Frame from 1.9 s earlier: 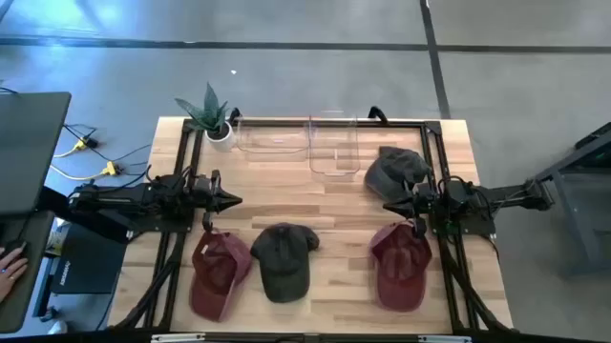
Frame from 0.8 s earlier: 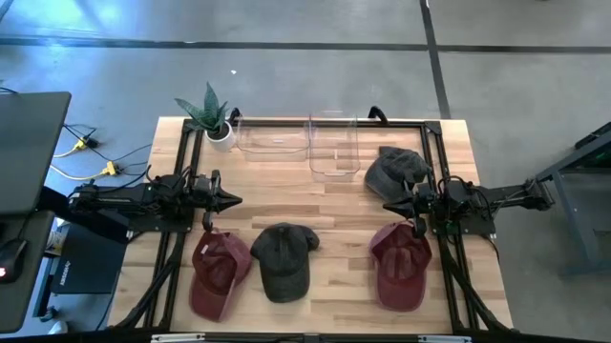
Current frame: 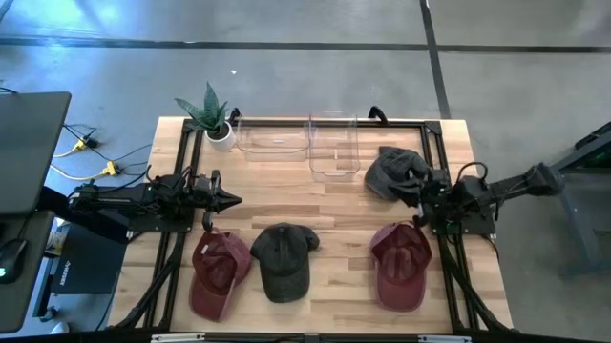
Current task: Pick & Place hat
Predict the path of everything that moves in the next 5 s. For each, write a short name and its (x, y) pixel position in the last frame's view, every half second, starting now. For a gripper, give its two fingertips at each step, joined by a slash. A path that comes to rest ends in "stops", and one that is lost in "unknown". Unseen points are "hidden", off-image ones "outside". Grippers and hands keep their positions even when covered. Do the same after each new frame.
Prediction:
black baseball cap: (284, 260) (284, 260) (284, 260) (284, 261) (286, 246) (289, 233) (293, 226) (298, 231) (304, 242) (302, 264) (301, 286)
robot's left gripper: (242, 201)/(242, 201) (242, 201)/(242, 201) (242, 201)/(242, 201) (242, 201)/(242, 201) (230, 203)/(230, 203) (234, 209)/(234, 210) (260, 251)/(260, 251) (290, 232)/(280, 248) (303, 245)/(294, 260) (286, 276)/(285, 277) (280, 279)/(280, 279)
robot's right gripper: (385, 188)/(385, 188) (330, 226)/(330, 226) (297, 236)/(301, 225) (292, 244)/(296, 232) (289, 240)/(290, 238) (309, 248)/(309, 248) (304, 238)/(303, 237) (307, 242)/(306, 241) (307, 238)/(307, 238) (314, 255)/(314, 255) (324, 293)/(319, 285)

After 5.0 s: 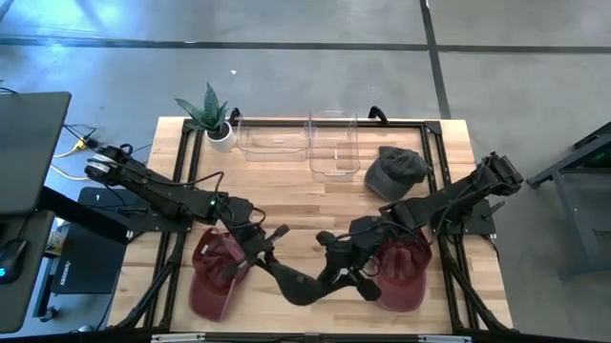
black baseball cap: (301, 286) (289, 284) (284, 280) (291, 287) (283, 292) (279, 280) (287, 276) (291, 274) (289, 276) (296, 275) (289, 282)
robot's left gripper: (280, 279)/(280, 279) (282, 278)/(282, 278) (268, 270)/(268, 270) (255, 277)/(255, 277) (261, 279)/(260, 280) (275, 263)/(269, 270) (284, 271)/(270, 285) (286, 253)/(276, 268) (287, 272)/(278, 282) (280, 277)/(279, 278) (281, 276)/(281, 276)
robot's right gripper: (324, 293)/(319, 285) (316, 282)/(307, 264) (315, 299)/(299, 288) (337, 316)/(322, 310) (313, 300)/(308, 296) (303, 283)/(303, 283) (301, 267)/(301, 267) (300, 261)/(300, 261) (301, 265)/(301, 265) (310, 284)/(309, 282) (315, 297)/(304, 285)

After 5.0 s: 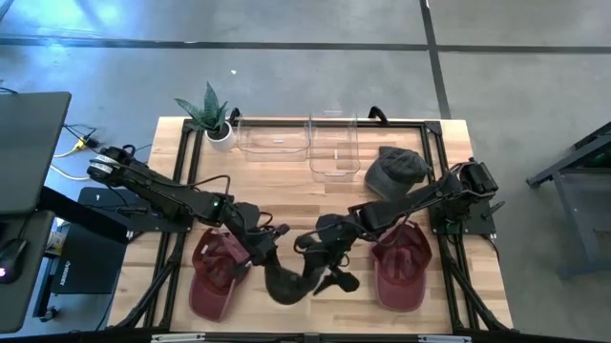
black baseball cap: (289, 282) (287, 280) (285, 279) (284, 277) (284, 280) (285, 282) (285, 285) (281, 290) (273, 293) (277, 286) (283, 280)
robot's left gripper: (281, 276)/(281, 276) (276, 276)/(276, 276) (280, 272)/(280, 272) (281, 271)/(278, 273) (288, 270)/(278, 282) (268, 290)/(262, 293) (265, 292)/(264, 293) (266, 293)/(266, 293) (261, 291)/(261, 291) (267, 284)/(267, 284) (263, 278)/(263, 278)
robot's right gripper: (315, 297)/(304, 285) (305, 288)/(296, 275) (302, 285)/(299, 279) (299, 277)/(299, 276) (301, 272)/(301, 271) (312, 280)/(312, 279) (311, 284)/(311, 283) (314, 288)/(305, 277) (321, 281)/(311, 267) (314, 277)/(304, 261) (334, 296)/(319, 284)

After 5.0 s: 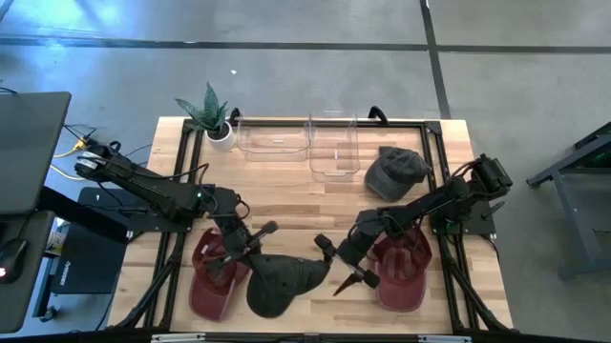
black baseball cap: (283, 280) (285, 272) (286, 269) (299, 255) (311, 242) (326, 213) (344, 161) (352, 130) (343, 132) (333, 140) (332, 145)
robot's left gripper: (263, 278)/(263, 278) (269, 273)/(269, 273) (273, 269)/(273, 269) (274, 266)/(274, 266) (282, 250)/(276, 259) (277, 228)/(272, 241) (279, 226)/(275, 238) (285, 220)/(282, 233) (284, 215)/(283, 228) stops
robot's right gripper: (334, 296)/(319, 284) (317, 282)/(307, 266) (307, 279)/(297, 262) (300, 272)/(297, 265) (303, 260)/(303, 260) (321, 188)/(321, 188) (336, 121)/(336, 120) (339, 109)/(339, 109) (339, 108)/(340, 108) (331, 116)/(332, 116) (332, 122)/(332, 122)

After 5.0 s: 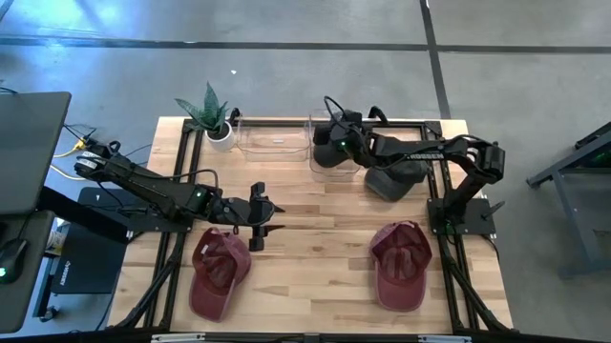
maroon baseball cap: (400, 266) (400, 266) (400, 266) (400, 266) (400, 266) (400, 266) (400, 266) (400, 266) (397, 263) (356, 258) (284, 258)
robot's left gripper: (284, 212)/(284, 226) (284, 214)/(284, 227) (284, 214)/(284, 227) (284, 214)/(284, 227) (291, 219)/(292, 232) (295, 224)/(295, 237) (295, 224)/(295, 237) (295, 222)/(295, 235) (294, 223)/(295, 235) (286, 217)/(287, 230) (249, 210)/(245, 223)
robot's right gripper: (332, 122)/(332, 122) (336, 129)/(342, 129) (341, 128)/(353, 126) (363, 151)/(375, 145) (360, 231)/(367, 222) (360, 295)/(362, 285) (377, 284)/(383, 279) (373, 273)/(385, 267) (379, 276)/(386, 272) (337, 276)/(338, 275) (304, 286)/(303, 285)

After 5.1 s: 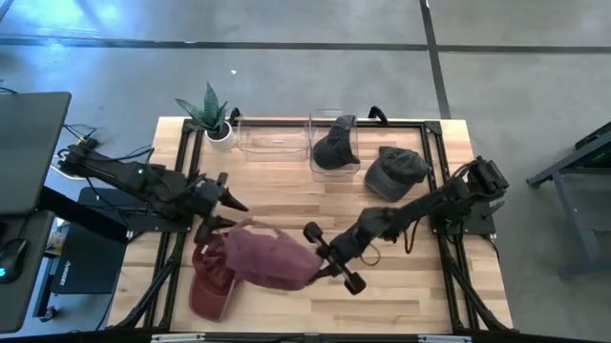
maroon baseball cap: (270, 258) (290, 250) (287, 247) (287, 250) (298, 236) (311, 217) (311, 209) (310, 208) (306, 206) (306, 212) (309, 220)
robot's left gripper: (250, 213)/(245, 227) (273, 239)/(267, 254) (287, 252)/(280, 267) (283, 270)/(282, 271) (289, 253)/(289, 253) (296, 231)/(296, 231) (296, 232)/(296, 232) (296, 231)/(296, 232) (297, 230)/(297, 230) (296, 231)/(296, 231) (291, 242)/(291, 242)
robot's right gripper: (306, 283)/(305, 282) (323, 275)/(322, 274) (314, 272)/(313, 269) (304, 269)/(303, 266) (332, 241)/(333, 231) (353, 239)/(354, 230) (340, 238)/(341, 226) (323, 206)/(329, 184) (315, 195)/(319, 181) (318, 201)/(318, 200) (330, 237)/(329, 236)

